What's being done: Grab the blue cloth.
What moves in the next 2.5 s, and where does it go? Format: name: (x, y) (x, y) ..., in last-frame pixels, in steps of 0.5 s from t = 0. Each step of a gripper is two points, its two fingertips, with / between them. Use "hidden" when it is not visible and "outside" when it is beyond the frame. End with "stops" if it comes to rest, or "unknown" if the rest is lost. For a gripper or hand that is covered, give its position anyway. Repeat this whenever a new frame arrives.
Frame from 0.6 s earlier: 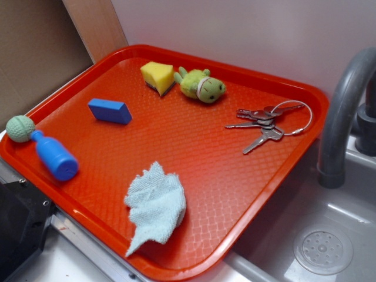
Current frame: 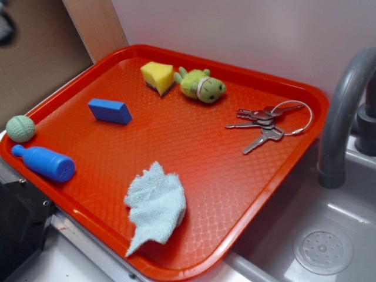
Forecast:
light blue cloth: (155, 206) (155, 206) (155, 206) (174, 209) (203, 208) (175, 176)
robot's right gripper: outside/(11, 35) (109, 121)/(111, 156) (150, 178)/(139, 224) (185, 190)/(166, 237) (201, 181)/(200, 217) (174, 166)/(179, 180)

